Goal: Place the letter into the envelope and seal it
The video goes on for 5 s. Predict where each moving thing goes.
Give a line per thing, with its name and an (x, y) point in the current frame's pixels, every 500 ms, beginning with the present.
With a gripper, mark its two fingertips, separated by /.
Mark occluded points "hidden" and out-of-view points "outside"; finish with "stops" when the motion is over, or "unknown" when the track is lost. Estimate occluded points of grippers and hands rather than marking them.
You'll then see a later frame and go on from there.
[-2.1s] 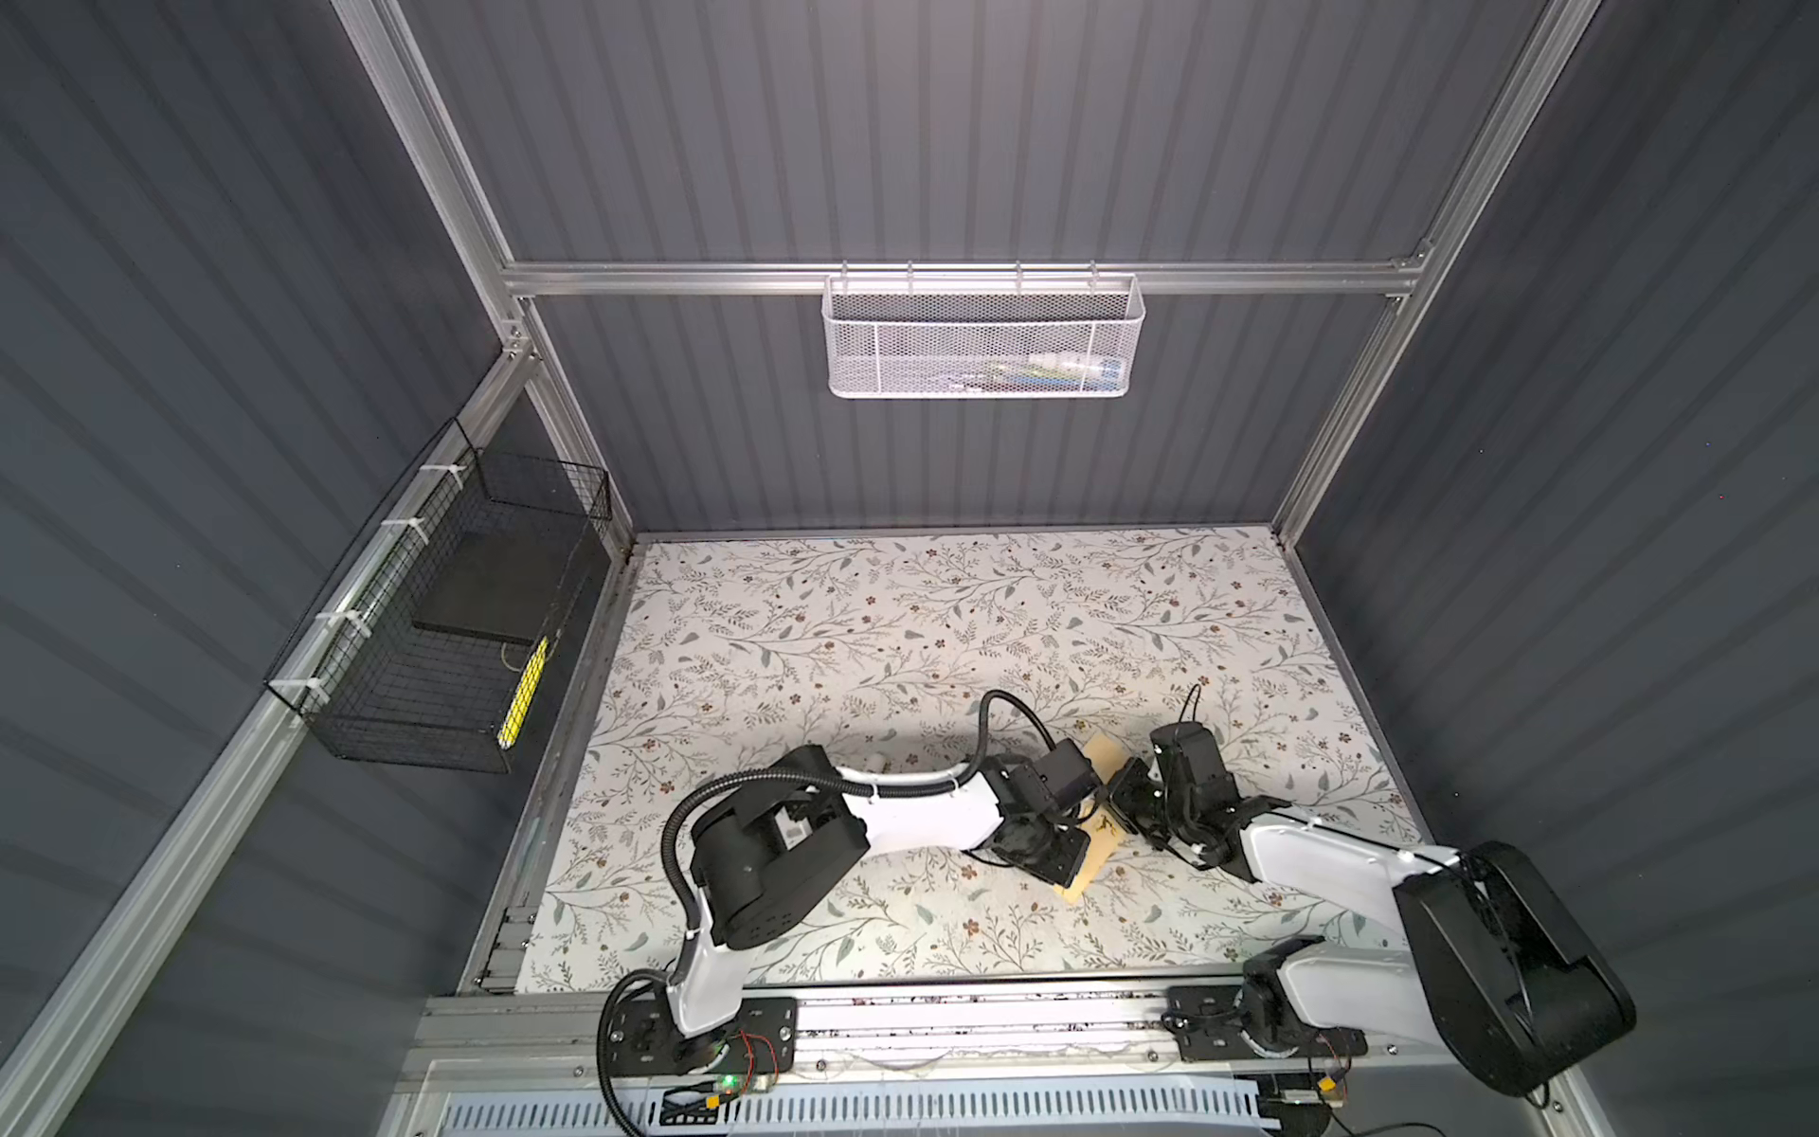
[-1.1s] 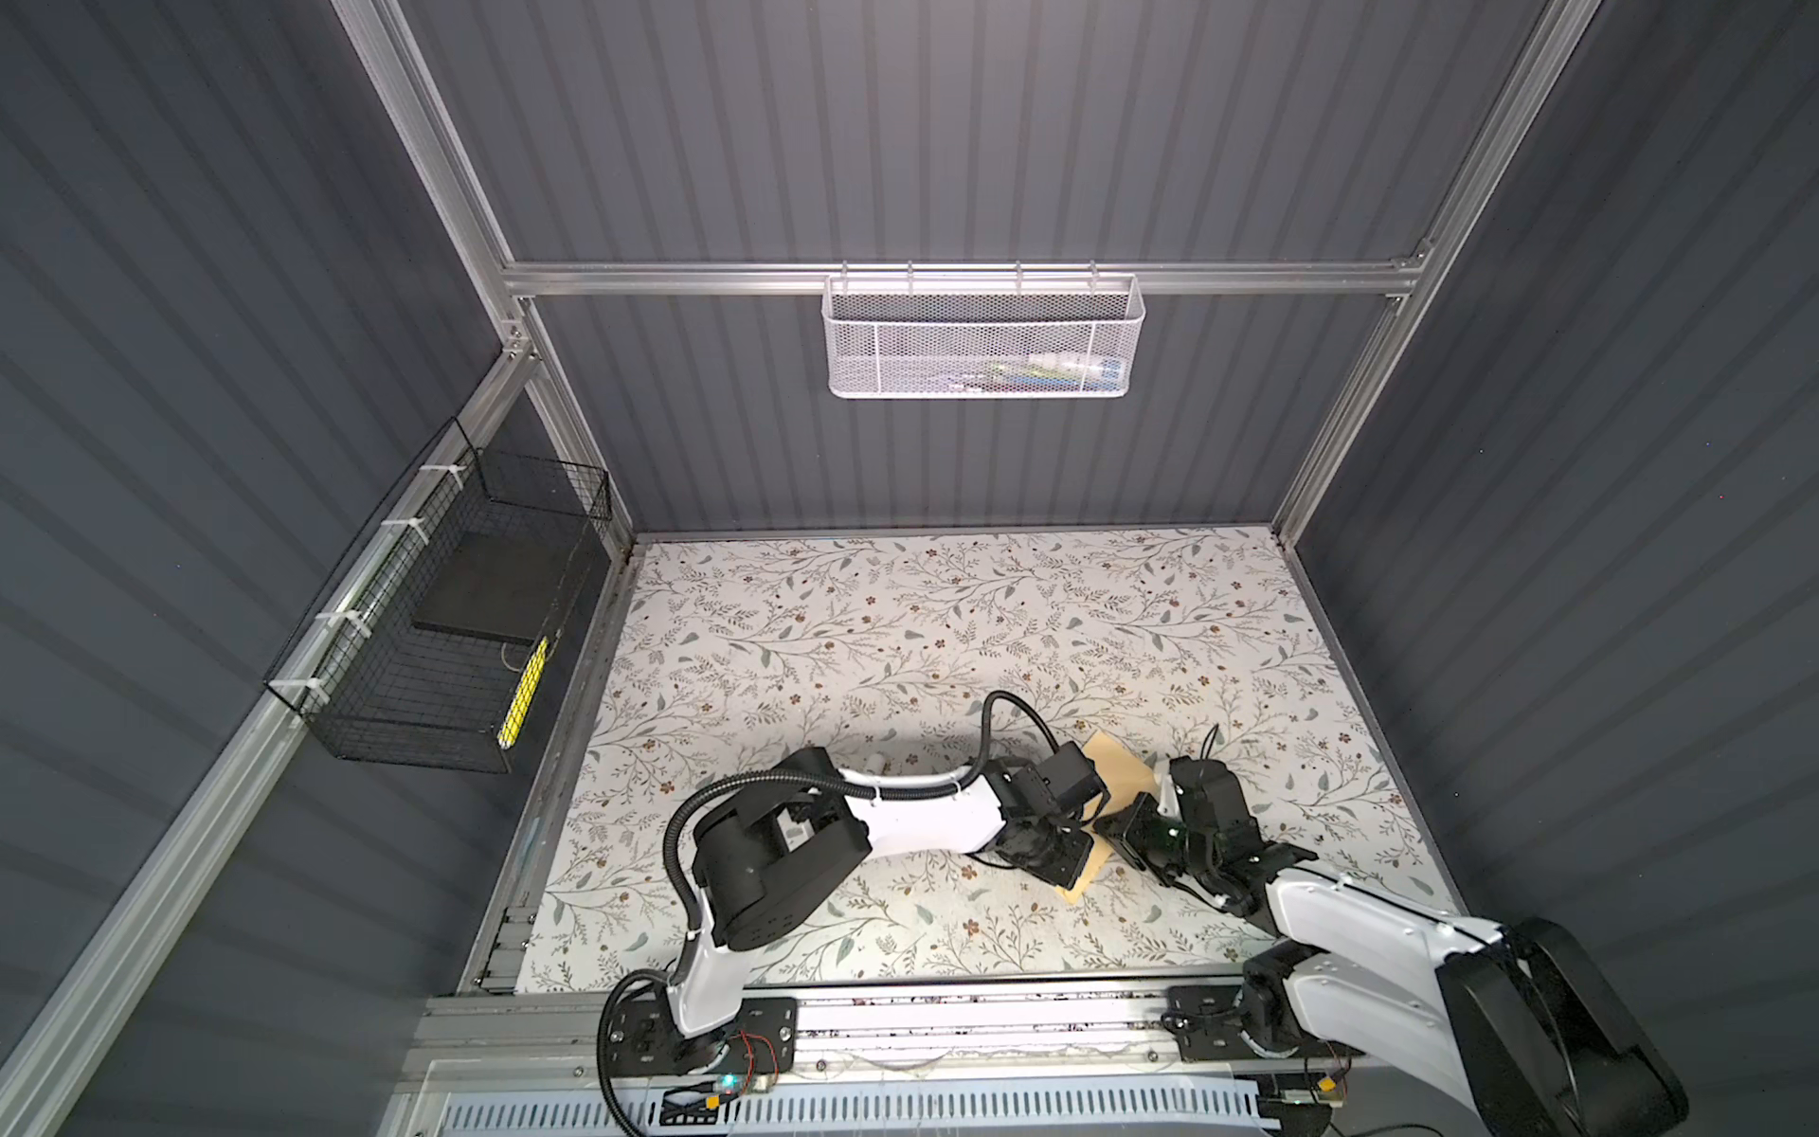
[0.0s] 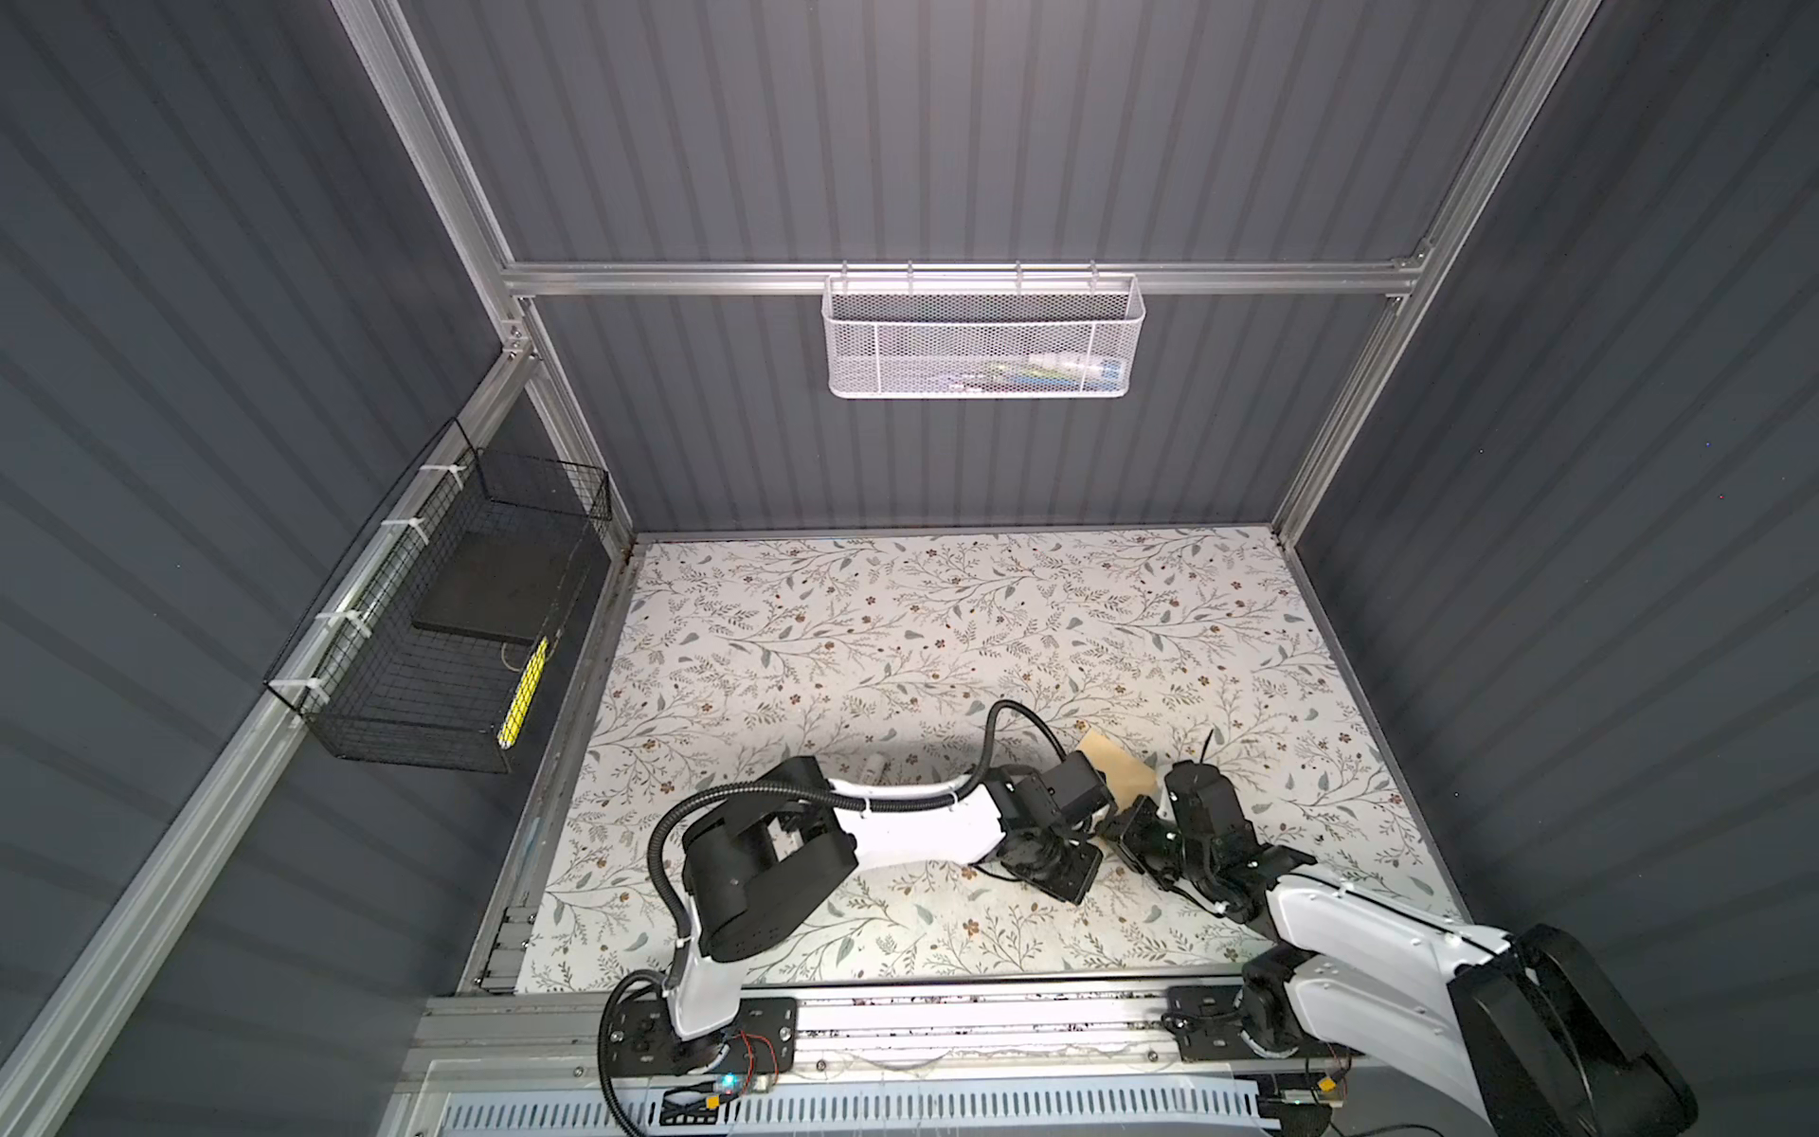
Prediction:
robot's left gripper: (1077, 885)/(1081, 887) (1066, 890)/(1067, 891) (1066, 891)/(1067, 892) (1072, 891)/(1072, 891) (1076, 890)/(1076, 890) (1075, 889)/(1076, 889) (1076, 885)/(1077, 885) (1079, 883)/(1080, 883) (1070, 852)/(1098, 863) (916, 703)/(985, 721) (836, 775)/(892, 791)
robot's right gripper: (1099, 824)/(1099, 824) (1086, 835)/(1086, 836) (1090, 814)/(1091, 815) (1139, 789)/(1139, 789) (1134, 758)/(1134, 758) (1102, 792)/(1102, 792) (1091, 806)/(1091, 806) (1081, 820)/(1081, 821) (1119, 743)/(1140, 768) (1148, 749)/(1190, 786) (1137, 758)/(1176, 785)

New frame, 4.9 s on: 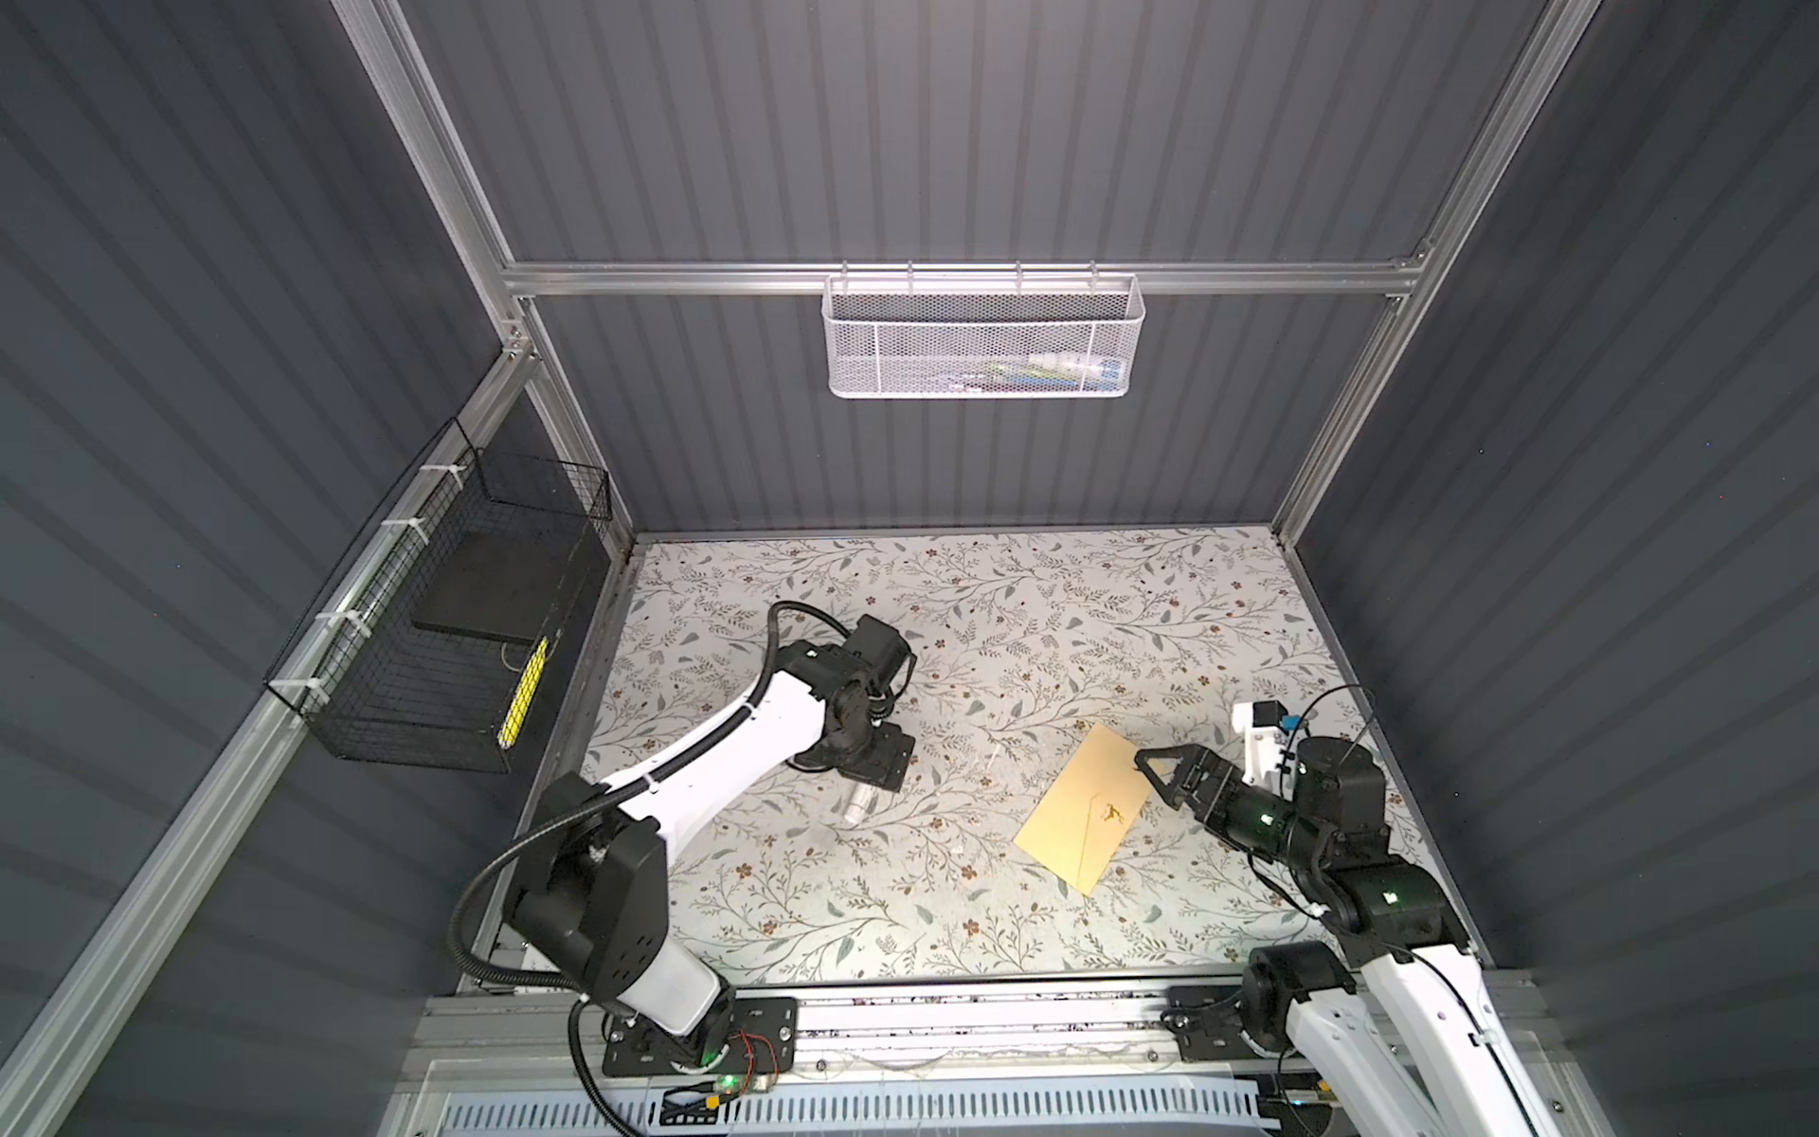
white glue stick: (861, 799) (861, 799) (861, 799) (865, 797) (883, 789) (928, 729) (981, 657) stops
robot's left gripper: (835, 761)/(895, 778) (840, 791)/(884, 804) (849, 780)/(882, 791) (863, 779)/(878, 783) (877, 778)/(892, 780) (942, 701)/(954, 697) (978, 649)/(984, 640) stops
robot's right gripper: (1139, 756)/(1179, 784) (1132, 761)/(1169, 786) (1125, 767)/(1160, 792) (1120, 769)/(1154, 793) (1114, 772)/(1146, 794) (1091, 769)/(1116, 786) (1038, 717)/(1043, 738) (1031, 669)/(1027, 688) (1016, 654)/(1011, 671) stops

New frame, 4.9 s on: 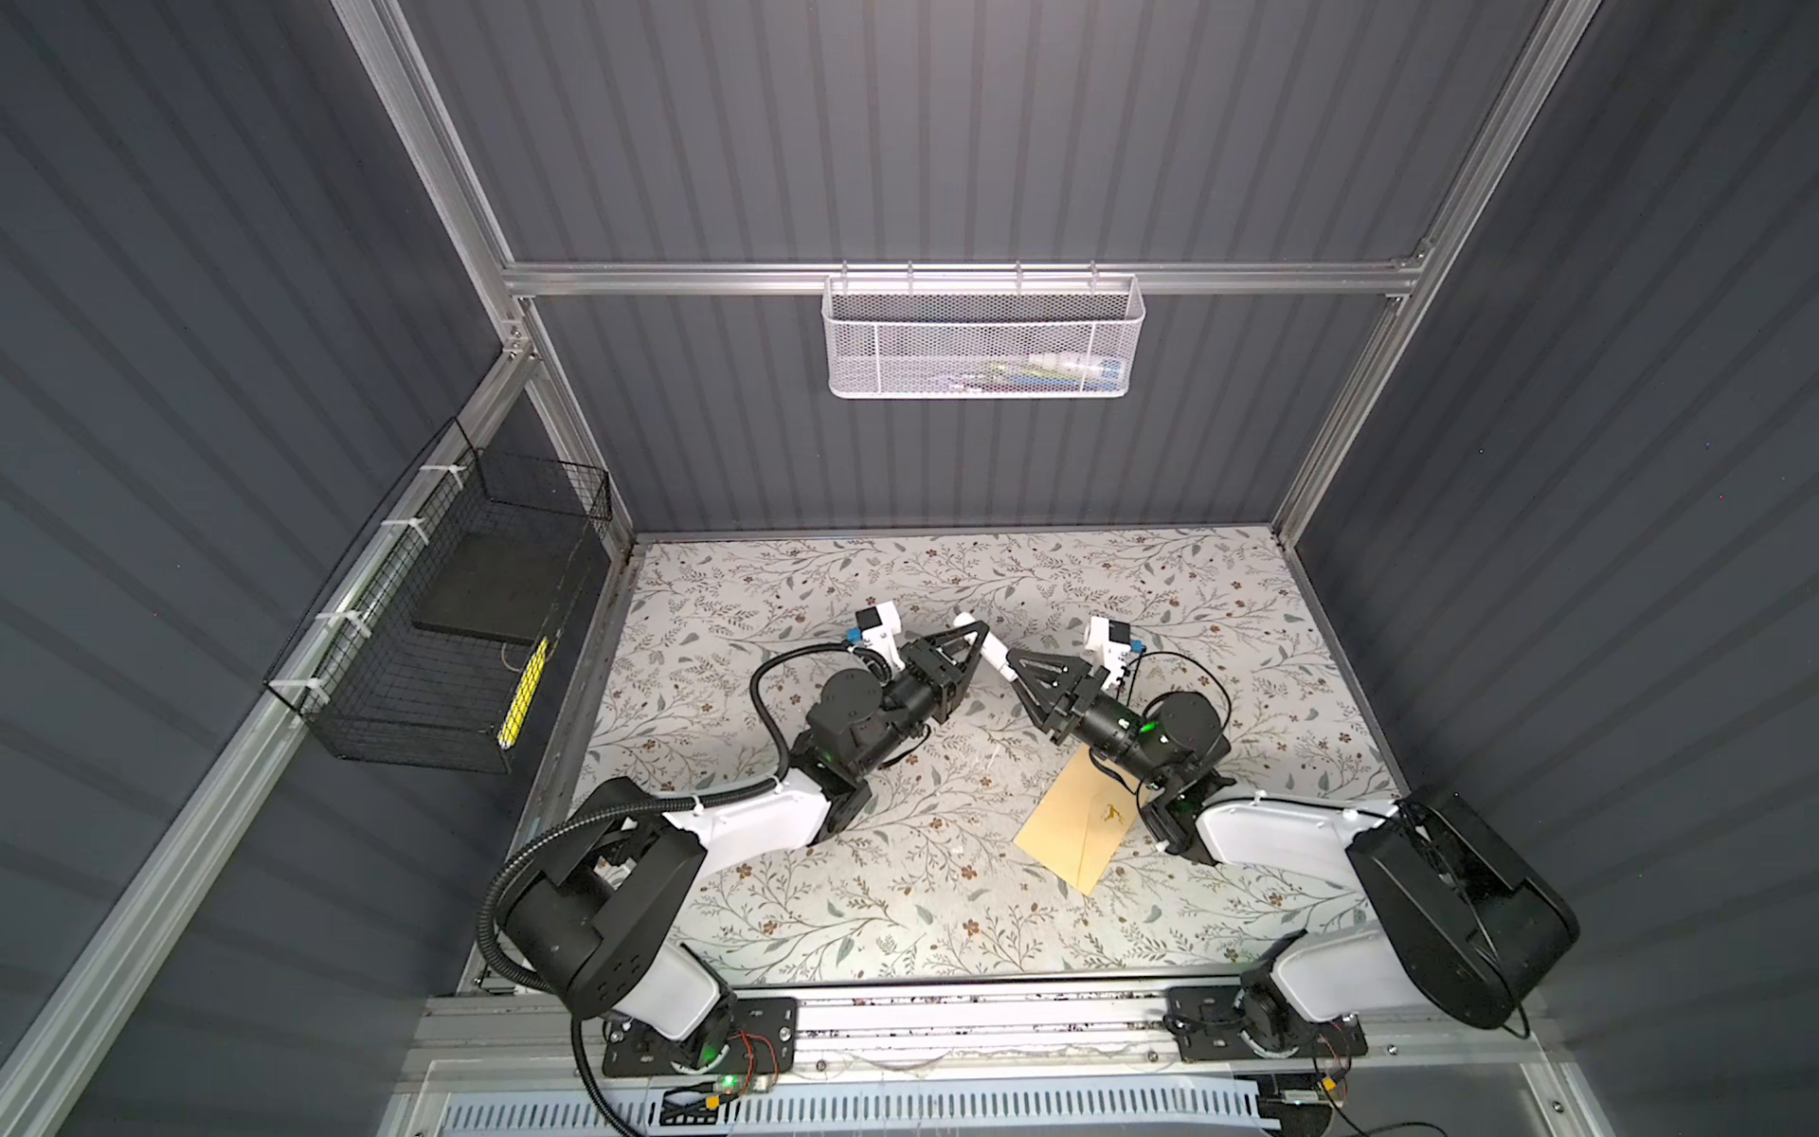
robot's right gripper: (1008, 657)/(1004, 666) (1005, 662)/(1002, 669) (990, 673)/(996, 676) (989, 697)/(1001, 694) (989, 720)/(1007, 708) (1016, 713)/(1068, 687) (1036, 660)/(1036, 678) (1016, 648)/(1005, 667) (1009, 652)/(1000, 664) stops

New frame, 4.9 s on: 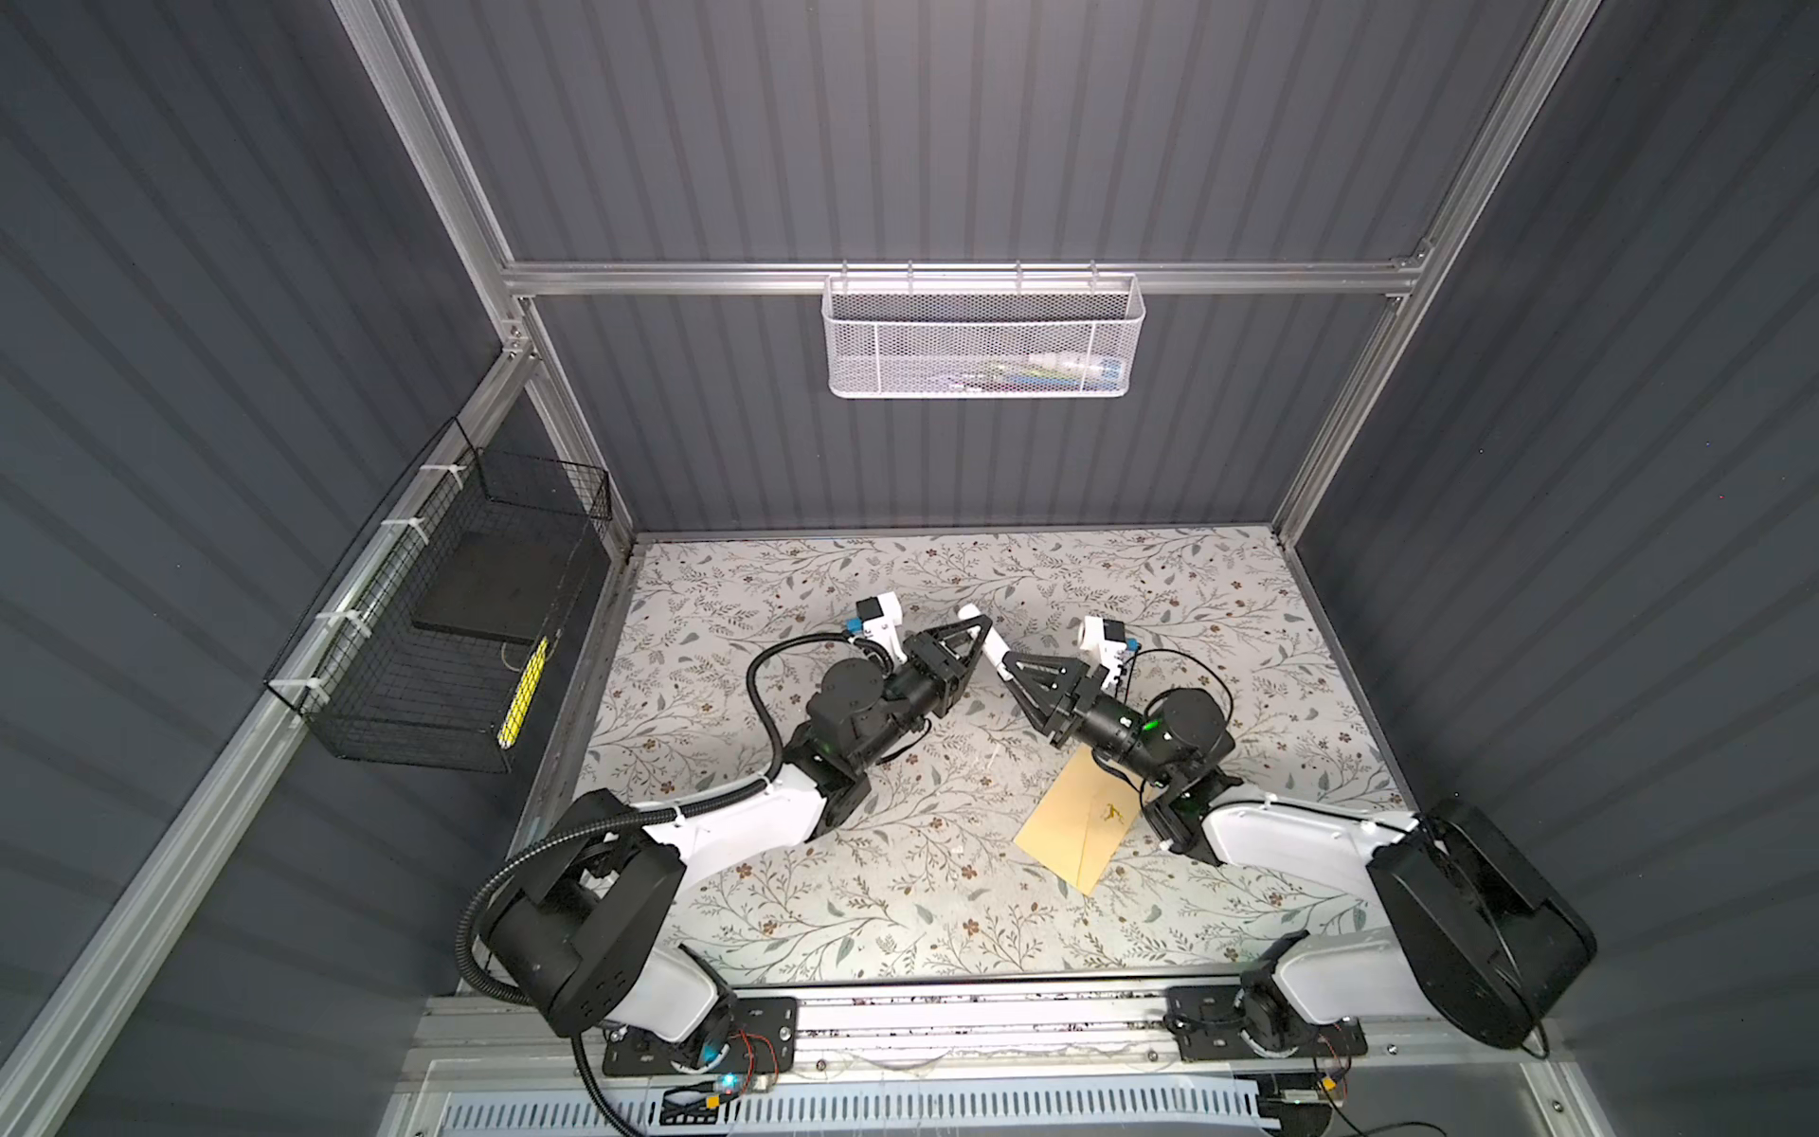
white glue stick: (989, 642) (989, 651) (989, 671) (988, 682) (986, 680) (986, 667) stops
robot's left gripper: (985, 631)/(988, 621) (985, 639)/(987, 629) (983, 658)/(987, 647) (979, 671)/(984, 660) (979, 666)/(984, 655) (980, 651)/(984, 641) stops
robot's right gripper: (1004, 662)/(1000, 670) (992, 674)/(999, 678) (988, 693)/(1001, 691) (986, 708)/(1001, 700) (979, 728)/(1033, 698) (1042, 707)/(1099, 697) (1056, 667)/(1057, 698) (1007, 653)/(993, 676) (994, 665)/(985, 680) stops

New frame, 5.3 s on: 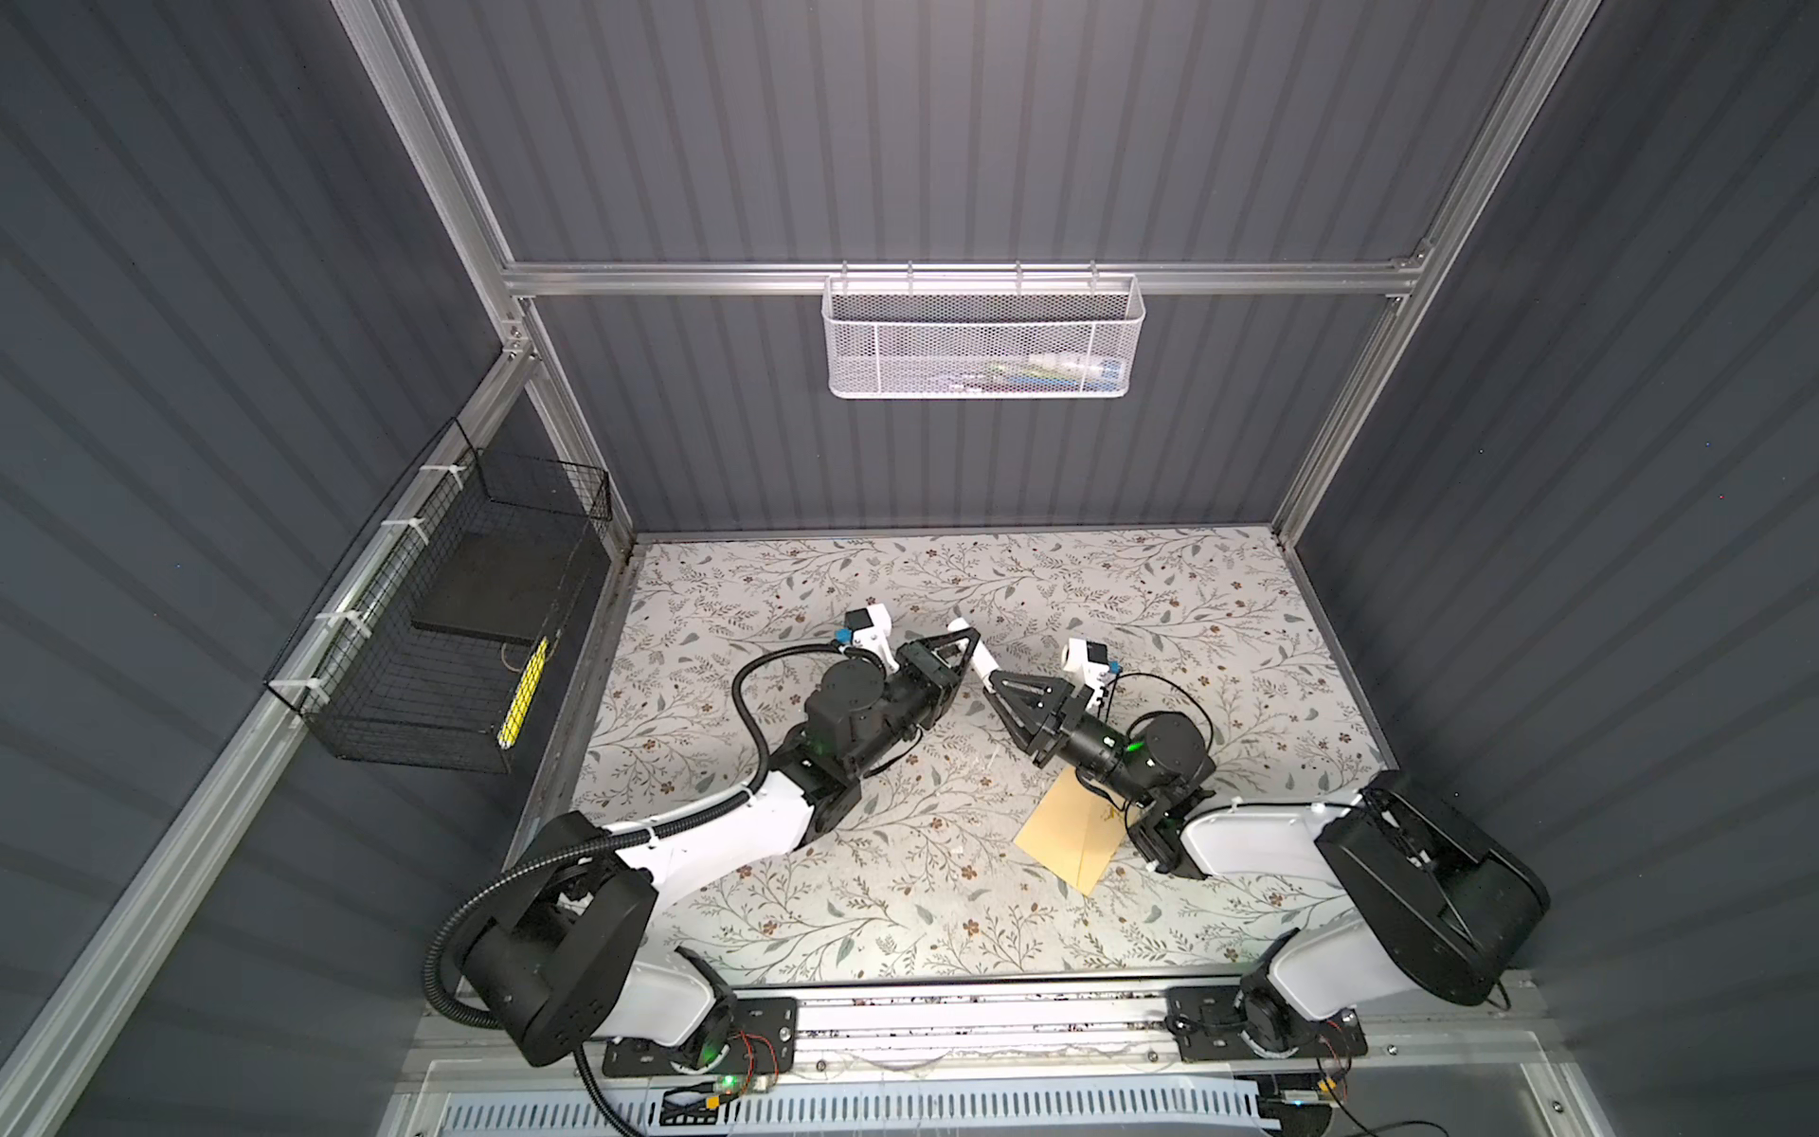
robot's right gripper: (991, 680)/(987, 688) (993, 690)/(995, 696) (993, 697)/(1004, 698) (990, 707)/(1008, 701) (991, 718)/(1012, 706) (982, 733)/(1045, 698) (1060, 705)/(1112, 698) (1041, 675)/(1039, 705) (1016, 665)/(1005, 684) (1005, 675)/(998, 687) (1000, 683)/(998, 691)

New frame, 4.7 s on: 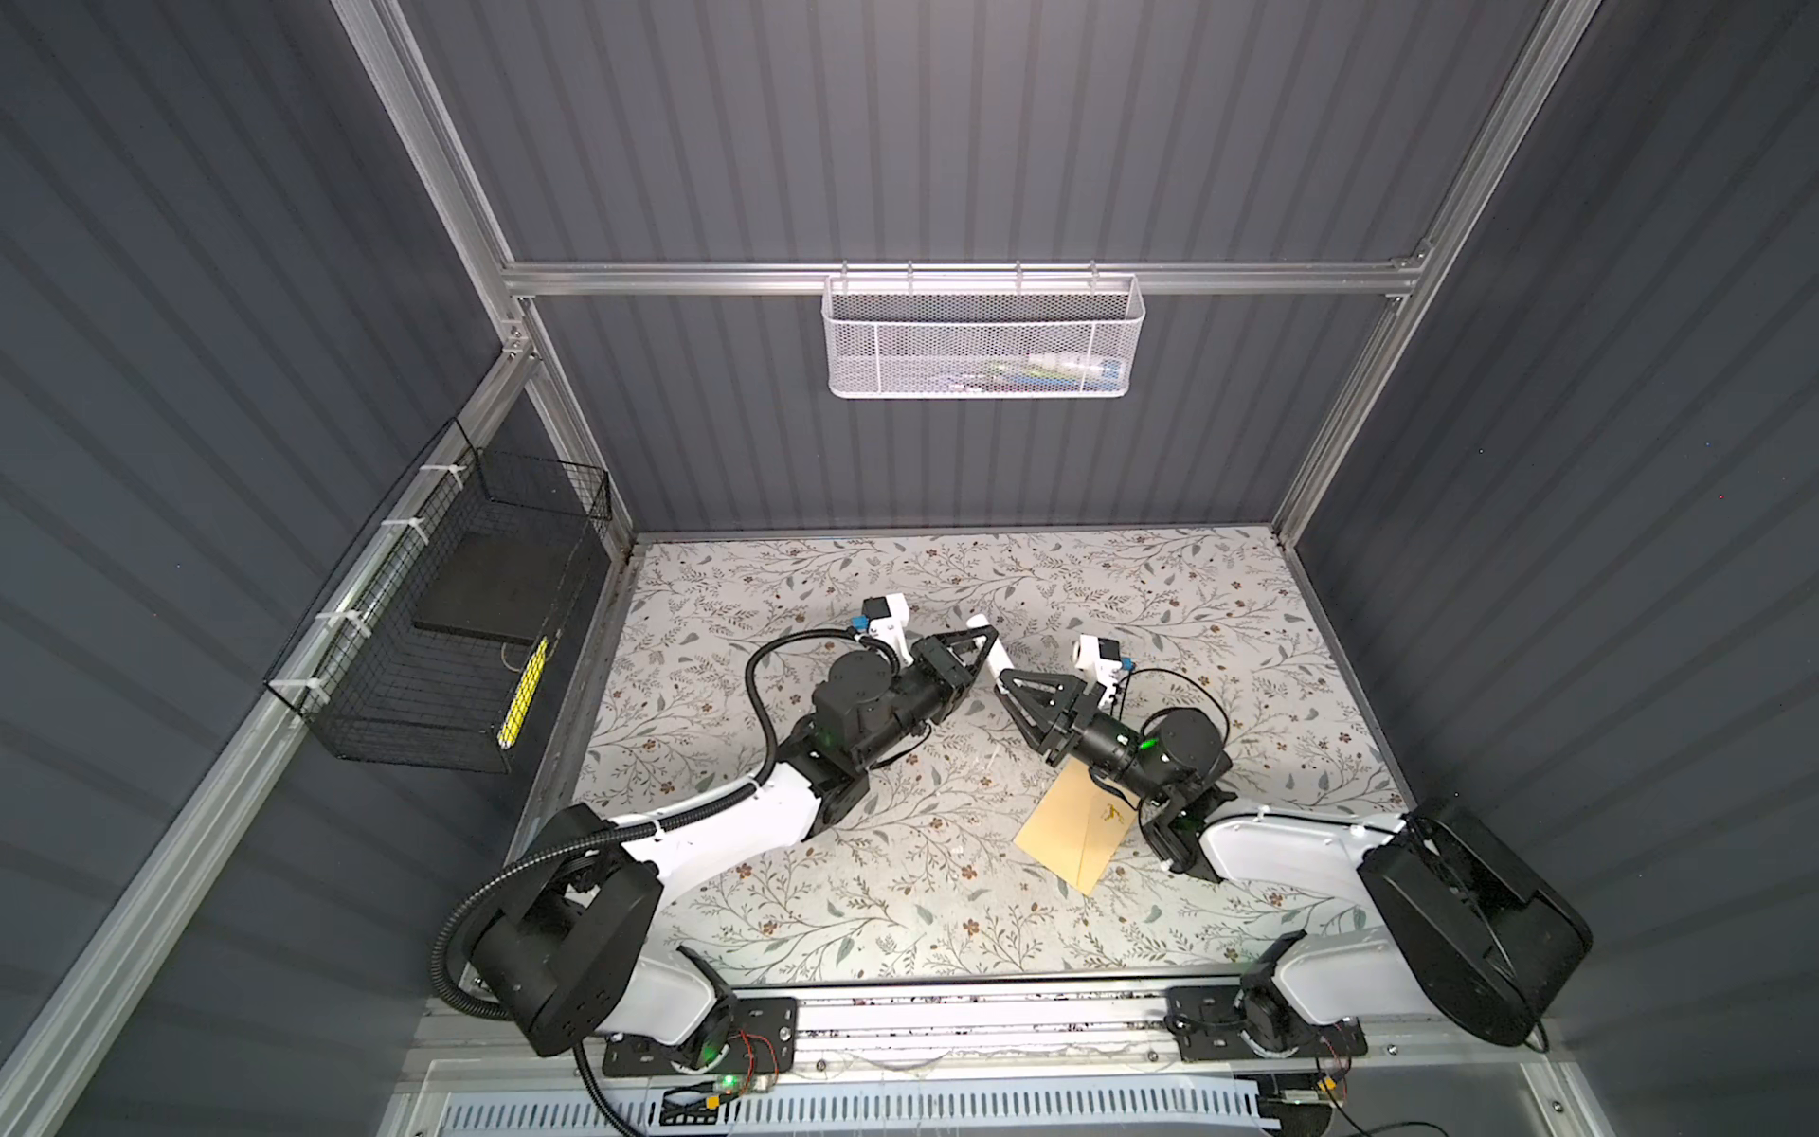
robot's right gripper: (1001, 678)/(996, 688) (1001, 686)/(1002, 693) (1001, 701)/(1013, 702) (997, 713)/(1014, 707) (989, 720)/(1036, 698) (1052, 697)/(1103, 692) (1073, 678)/(1074, 698) (1043, 664)/(1027, 690) (1009, 679)/(995, 698) stops

